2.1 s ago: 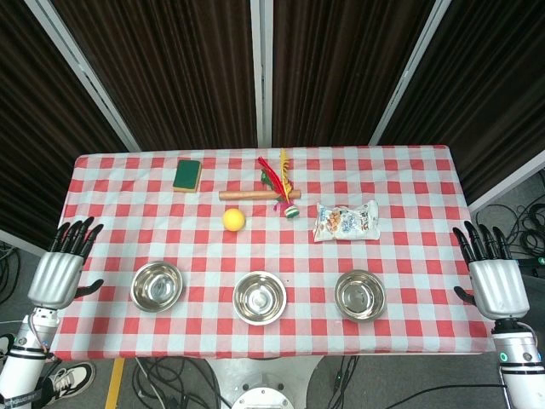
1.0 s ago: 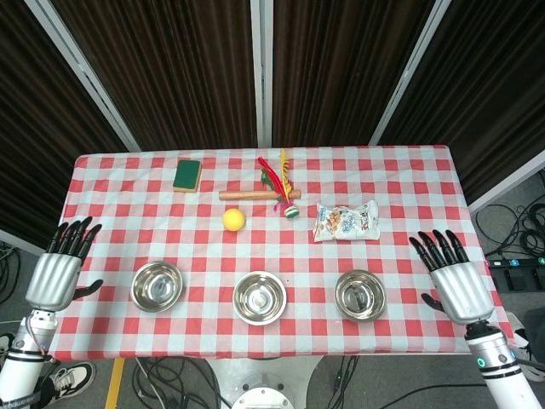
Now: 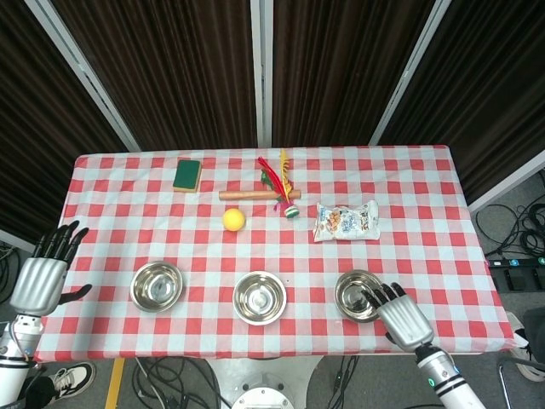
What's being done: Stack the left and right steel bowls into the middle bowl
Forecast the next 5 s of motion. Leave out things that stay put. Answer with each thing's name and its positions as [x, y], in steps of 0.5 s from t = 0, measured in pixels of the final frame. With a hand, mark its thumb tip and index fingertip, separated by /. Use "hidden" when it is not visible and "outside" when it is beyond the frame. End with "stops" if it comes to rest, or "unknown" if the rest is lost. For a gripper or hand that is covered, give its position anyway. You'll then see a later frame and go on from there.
steel bowl: [360, 296] [360, 296] [360, 296] [359, 293] [358, 291] [331, 287] [277, 290] [255, 298] stops
left robot hand: [91, 285]/[88, 228] [85, 285]/[80, 228] [84, 283]/[80, 227] [83, 283]/[79, 227] [83, 284]/[80, 227] [82, 284]/[78, 228] [77, 285]/[73, 229] [72, 285]/[67, 229] [76, 284]/[71, 227] [87, 286]/[86, 230] [118, 309]/[133, 256]
right robot hand: [386, 335]/[362, 291] [372, 331]/[352, 295] [362, 322]/[347, 295] [358, 319]/[347, 297] [357, 317]/[347, 294] [333, 314]/[320, 292] [283, 317]/[266, 299] [266, 321]/[249, 303] [283, 309]/[263, 282] [333, 285]/[310, 246] [401, 260]/[396, 206]

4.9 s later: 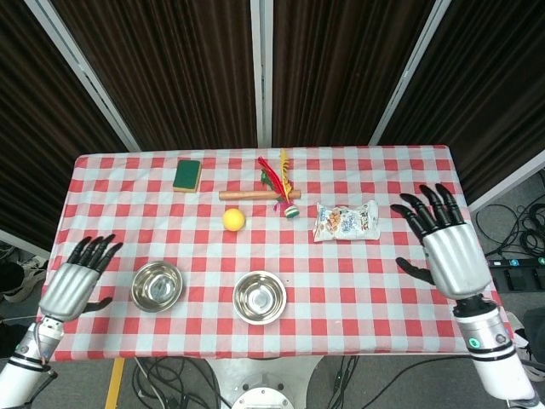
steel bowl: [157, 286] [157, 286] [157, 286] [157, 286] [157, 286] [157, 284] [158, 283] [165, 280] [170, 278] [181, 277] [219, 284]
left robot hand: [112, 299]/[122, 244] [135, 336]/[166, 289] [139, 326]/[167, 288] [143, 322]/[167, 288] [151, 316]/[168, 288] [153, 311]/[167, 287] [156, 309]/[168, 288] [162, 304]/[172, 287] [166, 301]/[176, 286] [177, 301]/[188, 285] [214, 308]/[223, 291]
right robot hand: [397, 260]/[391, 206] [413, 260]/[411, 205] [417, 258]/[415, 203] [419, 257]/[420, 202] [423, 257]/[424, 202] [425, 256]/[426, 202] [428, 255]/[429, 201] [431, 254]/[434, 200] [435, 253]/[439, 198] [437, 247]/[447, 186] [450, 238]/[475, 170]

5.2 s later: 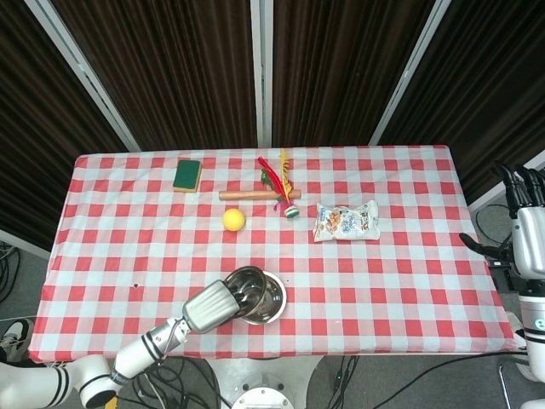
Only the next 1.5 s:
steel bowl: [244, 291] [257, 295] stops
left robot hand: [238, 314]/[246, 297] [242, 319]/[263, 302] [225, 312]/[261, 284] [204, 295]/[243, 261]
right robot hand: [460, 234]/[496, 164] [477, 229]/[521, 157] [472, 228]/[513, 157] [468, 233]/[507, 162]

